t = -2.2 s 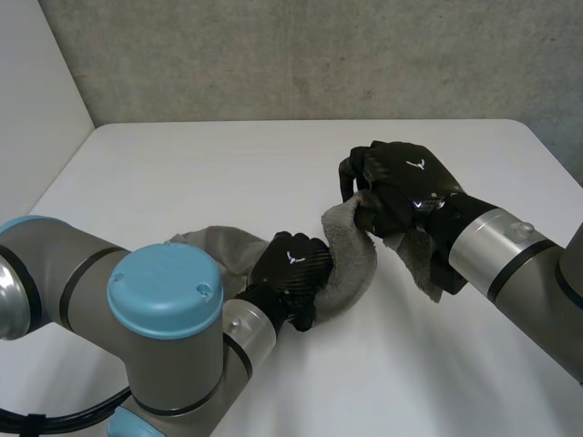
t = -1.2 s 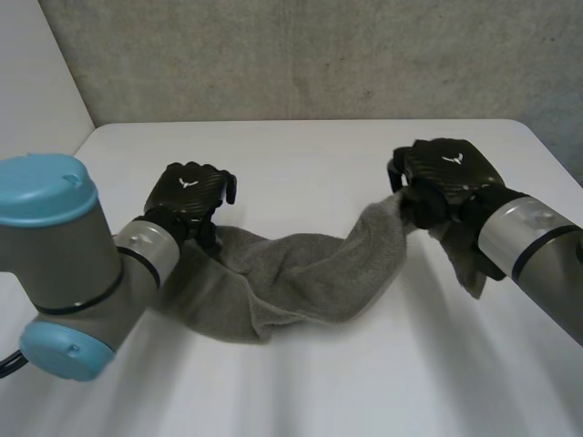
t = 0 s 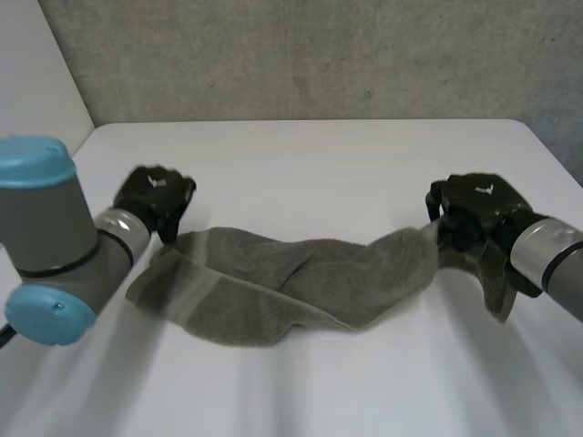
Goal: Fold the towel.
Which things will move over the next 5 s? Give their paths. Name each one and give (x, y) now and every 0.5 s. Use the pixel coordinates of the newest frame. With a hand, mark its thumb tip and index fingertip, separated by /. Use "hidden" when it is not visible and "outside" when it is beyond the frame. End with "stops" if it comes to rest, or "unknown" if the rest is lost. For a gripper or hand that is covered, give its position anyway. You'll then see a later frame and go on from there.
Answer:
grey towel: (301, 280) (301, 281) (303, 284) (309, 279) (313, 96) (292, 237) (283, 283) (280, 283) (276, 283) (275, 280) (281, 267)
left robot hand: (170, 240)/(186, 206) (167, 265)/(187, 228) (170, 288)/(190, 258) (168, 254)/(182, 231) (110, 78)/(118, 55) (134, 192)/(141, 164) (132, 225)/(139, 197) (131, 227)/(137, 198) (132, 229)/(138, 200) (132, 229)/(138, 200) (133, 219)/(139, 191)
right robot hand: (448, 239)/(435, 220) (444, 242)/(431, 225) (436, 258)/(423, 243) (437, 248)/(424, 232) (468, 96)/(458, 71) (435, 232)/(421, 212) (446, 287)/(409, 251) (462, 300)/(417, 252) (465, 305)/(420, 251) (440, 287)/(406, 241) (434, 261)/(405, 224)

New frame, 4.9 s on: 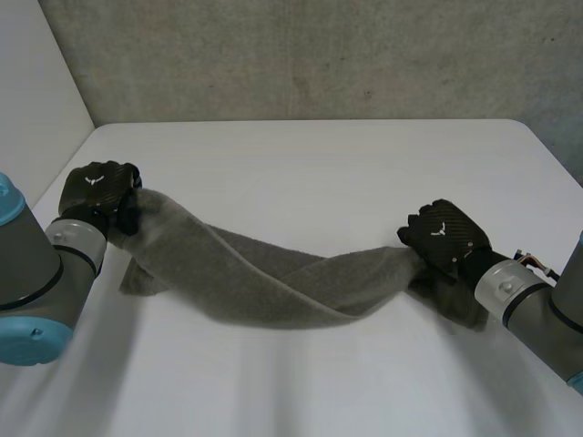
grey towel: (278, 278) (292, 226) (307, 174) (302, 157) (291, 243) (287, 278) (286, 279) (285, 278) (287, 275) (291, 233) (296, 264)
left robot hand: (132, 229)/(138, 200) (137, 179)/(144, 151) (143, 130)/(151, 103) (137, 120)/(144, 86) (143, 184)/(150, 153) (148, 214)/(156, 185) (150, 219)/(158, 190) (148, 220)/(157, 191) (148, 221)/(157, 192) (125, 169)/(134, 137) (138, 203)/(147, 173)
right robot hand: (433, 275)/(403, 237) (440, 206)/(416, 173) (447, 137)/(429, 108) (457, 133)/(432, 98) (448, 225)/(408, 181) (464, 297)/(410, 238) (466, 310)/(409, 244) (448, 293)/(399, 229) (442, 269)/(405, 223) (453, 194)/(429, 177) (487, 218)/(457, 215)

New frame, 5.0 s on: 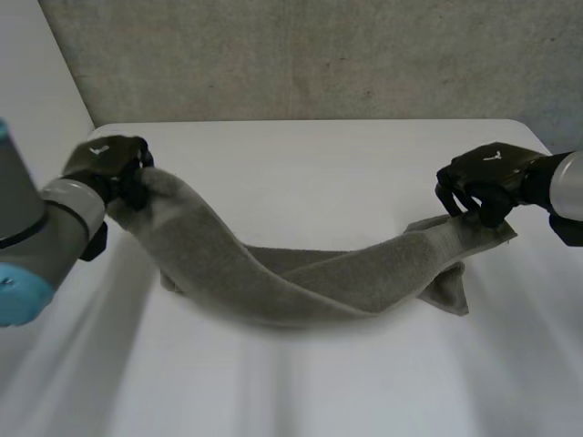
grey towel: (296, 264) (319, 36) (291, 235) (291, 235) (291, 235) (291, 232) (286, 194) (277, 122) (242, 143) (203, 165) (148, 194)
left robot hand: (138, 203)/(147, 173) (82, 0)/(91, 0) (144, 230)/(153, 200) (141, 246)/(162, 188) (146, 265)/(172, 218) (112, 194)/(128, 160) (97, 123)/(114, 105) (81, 22)/(99, 14) (91, 75)/(107, 49) (91, 111)/(107, 70) (53, 76)/(72, 31)
right robot hand: (487, 218)/(457, 215) (533, 0)/(510, 0) (432, 241)/(411, 226) (431, 268)/(408, 251) (432, 268)/(410, 251) (504, 199)/(479, 184) (528, 125)/(504, 118) (505, 45)/(483, 32) (450, 158)/(426, 111) (391, 249)/(365, 175) (314, 253)/(292, 174)

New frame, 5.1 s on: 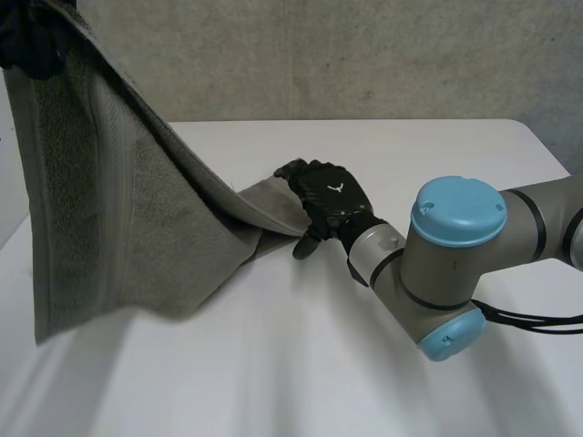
grey towel: (137, 200) (176, 186) (215, 171) (260, 188) (286, 191) (256, 142) (295, 205) (292, 202) (296, 198) (305, 200) (308, 236)
left robot hand: (46, 69)/(66, 23) (41, 77)/(59, 30) (37, 86)/(53, 37) (83, 107)/(97, 68) (120, 118)/(131, 90) (87, 110)/(94, 81) (91, 195)/(102, 169) (82, 194)/(94, 169) (78, 192)/(90, 165) (58, 192)/(74, 158) (92, 206)/(106, 174)
right robot hand: (299, 254)/(277, 174) (359, 190)/(339, 135) (420, 127)/(402, 97) (431, 127)/(412, 105) (427, 137)/(405, 114) (413, 151)/(385, 120) (411, 264)/(384, 232) (437, 256)/(417, 225) (470, 239)/(443, 205) (539, 191)/(492, 148) (515, 215)/(473, 185)

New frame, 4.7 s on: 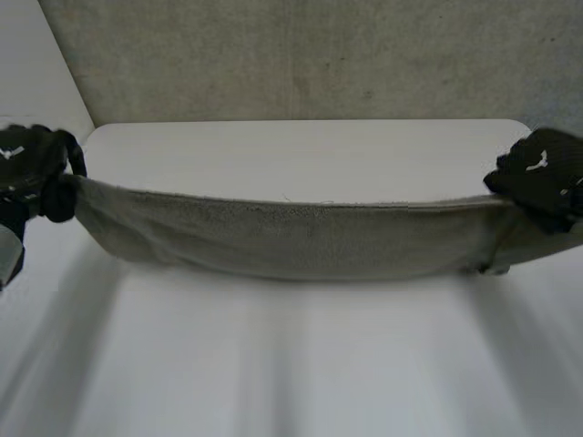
grey towel: (305, 235) (310, 237) (323, 249) (323, 248) (324, 248) (326, 248) (328, 248) (377, 254) (367, 255) (344, 254) (344, 255)
left robot hand: (62, 215)/(80, 178) (112, 199)/(124, 171) (158, 234)/(169, 169) (155, 231)/(165, 162) (156, 231)/(165, 158) (163, 236)/(171, 161) (169, 240)/(178, 163) (158, 240)/(167, 157) (155, 238)/(163, 153) (167, 232)/(176, 145) (247, 249)/(268, 161)
right robot hand: (542, 223)/(490, 185) (496, 209)/(461, 186) (472, 197)/(441, 160) (476, 199)/(436, 156) (482, 213)/(440, 168) (490, 246)/(455, 202) (498, 279)/(470, 236) (534, 235)/(504, 196) (391, 247)/(359, 212) (280, 283)/(236, 242) (366, 269)/(324, 204)

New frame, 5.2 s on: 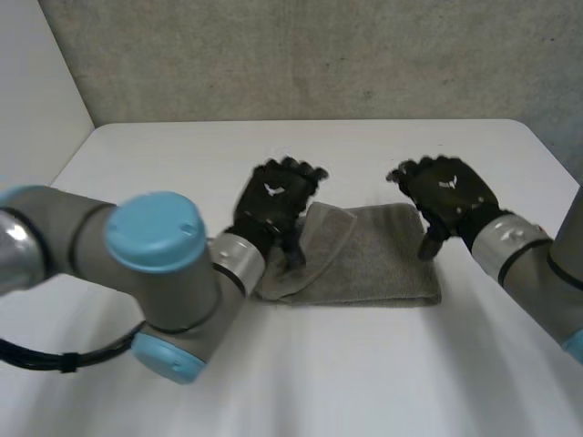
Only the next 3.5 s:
grey towel: (344, 255) (344, 255) (343, 255) (342, 255) (323, 257) (305, 259) stops
left robot hand: (297, 264)/(324, 175) (317, 278)/(342, 205) (293, 274)/(312, 207) (269, 269)/(281, 209) (225, 246)/(230, 173) (182, 223)/(179, 137) (274, 254)/(278, 171) (271, 268)/(281, 185)
right robot hand: (424, 255)/(390, 178) (419, 305)/(390, 257) (430, 302)/(400, 257) (441, 300)/(411, 257) (357, 304)/(319, 261) (273, 308)/(227, 266) (374, 260)/(349, 183) (370, 264)/(344, 195)

